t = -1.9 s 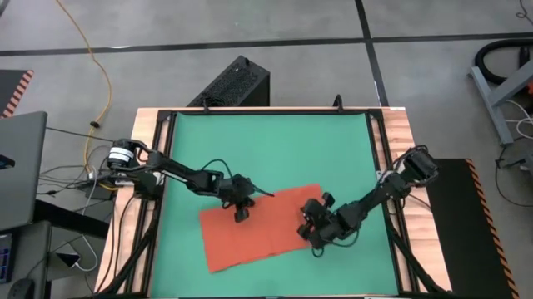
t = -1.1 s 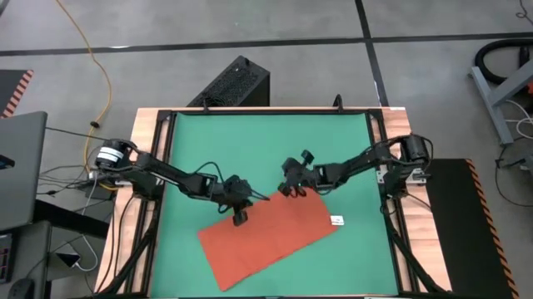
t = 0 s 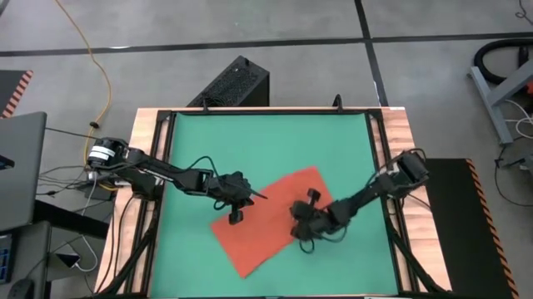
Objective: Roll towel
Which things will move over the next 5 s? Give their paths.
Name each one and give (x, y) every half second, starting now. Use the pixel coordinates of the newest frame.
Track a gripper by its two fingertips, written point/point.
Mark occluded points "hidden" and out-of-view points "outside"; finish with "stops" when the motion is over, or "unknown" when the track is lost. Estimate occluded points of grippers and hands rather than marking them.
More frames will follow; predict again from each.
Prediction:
orange towel: (276, 220) (259, 201) (259, 201) (265, 203) (267, 204) stops
robot's left gripper: (255, 203)/(255, 203) (253, 201)/(253, 201) (255, 187)/(255, 187) (251, 188)/(251, 188) (255, 201)/(255, 201) (253, 196)/(253, 196) (249, 198)/(249, 203) (246, 195)/(246, 205) (245, 194)/(245, 203) (242, 199)/(242, 204) (239, 203)/(239, 203)
robot's right gripper: (294, 208)/(295, 207) (271, 191)/(271, 190) (273, 205)/(273, 204) (286, 214)/(287, 213) (292, 202)/(293, 201) (292, 206)/(292, 204) (289, 206)/(291, 196) (288, 205)/(290, 196) (292, 206)/(295, 197) (295, 207)/(297, 201) (294, 203)/(295, 203)

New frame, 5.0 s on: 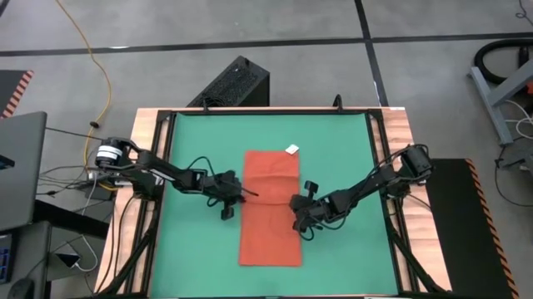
orange towel: (270, 207) (267, 197) (267, 175) (261, 159) (255, 144) (257, 169) (258, 186) stops
robot's left gripper: (239, 203)/(239, 203) (236, 187)/(236, 187) (240, 156)/(240, 156) (236, 122)/(236, 122) (235, 140)/(235, 140) (234, 196)/(234, 196) (231, 211)/(229, 216) (229, 159)/(232, 163) (225, 159)/(228, 161) (227, 165)/(230, 167) (234, 168)/(236, 169)
robot's right gripper: (294, 203)/(295, 203) (289, 185)/(289, 185) (281, 150)/(281, 150) (281, 118)/(281, 118) (281, 127)/(281, 127) (279, 186)/(280, 184) (284, 216)/(286, 209) (286, 197)/(291, 187) (288, 197)/(292, 188) stops

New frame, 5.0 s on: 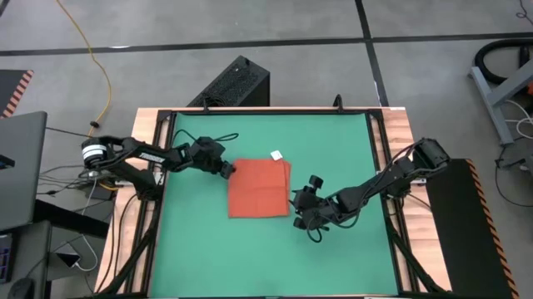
robot's left gripper: (234, 168)/(236, 169) (246, 171)/(246, 171) (261, 180)/(261, 180) (244, 169)/(244, 169) (244, 161)/(244, 161) (244, 155)/(244, 155) (247, 162)/(248, 164) stops
robot's right gripper: (289, 201)/(292, 192) (293, 190)/(297, 184) (293, 188)/(298, 181) (293, 191)/(297, 184) (293, 192)/(298, 185) (293, 193)/(297, 186) (292, 174)/(297, 167) (292, 154)/(296, 149) (285, 159)/(291, 152) (287, 162)/(292, 154) (287, 161)/(288, 160)

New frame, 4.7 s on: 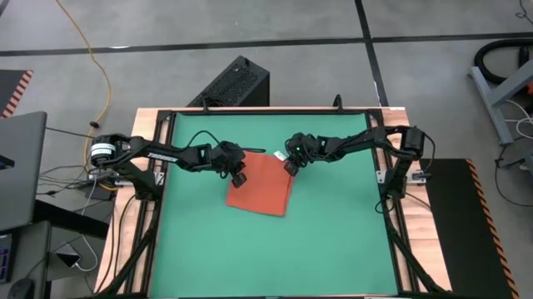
robot's left gripper: (245, 164)/(246, 165) (245, 164)/(246, 165) (245, 164)/(246, 165) (244, 164)/(245, 166) (244, 164)/(245, 166) (244, 164)/(245, 166) (244, 164)/(245, 166) (241, 161)/(241, 163) (231, 165)/(232, 166) (236, 171)/(236, 171) (239, 172)/(239, 172)

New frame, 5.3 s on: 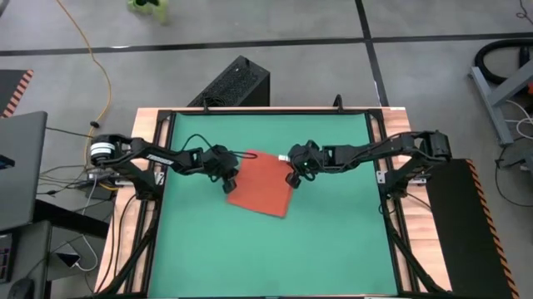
orange towel: (262, 184) (268, 185) (269, 185) (271, 187) (273, 189) (275, 190) (277, 190) stops
robot's left gripper: (239, 173)/(239, 173) (238, 174)/(238, 174) (246, 178)/(246, 178) (250, 183)/(250, 183) (251, 187)/(251, 187) (254, 188)/(254, 188) (255, 192)/(255, 192) (254, 192)/(254, 192) (254, 191)/(254, 191) (257, 182)/(257, 182) (255, 179)/(255, 179)
robot's right gripper: (287, 164)/(287, 164) (299, 170)/(299, 170) (296, 170)/(297, 169) (298, 169)/(298, 168) (301, 173)/(301, 173) (303, 174)/(303, 173) (303, 174)/(303, 173) (306, 175)/(306, 175) (316, 180)/(316, 180) stops

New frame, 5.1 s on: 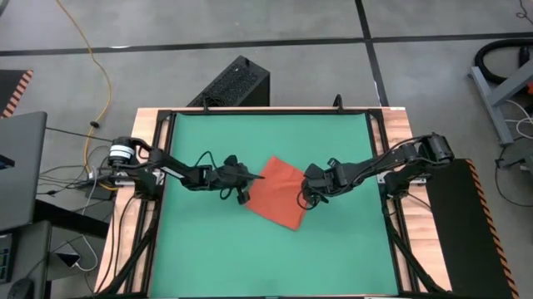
robot's left gripper: (255, 177)/(255, 177) (259, 176)/(259, 176) (262, 180)/(262, 180) (259, 180)/(259, 180) (258, 175)/(258, 175) (268, 177)/(268, 177) (278, 171)/(278, 171) (276, 174)/(276, 174) (274, 171)/(274, 171) stops
robot's right gripper: (315, 180)/(315, 180) (314, 180)/(314, 180) (313, 180)/(313, 179) (317, 184)/(318, 184) (318, 185)/(320, 183) (315, 182)/(319, 176) (297, 201)/(299, 196) (295, 216)/(297, 212) (297, 227)/(298, 223) (291, 219)/(291, 217) (290, 234)/(290, 233)

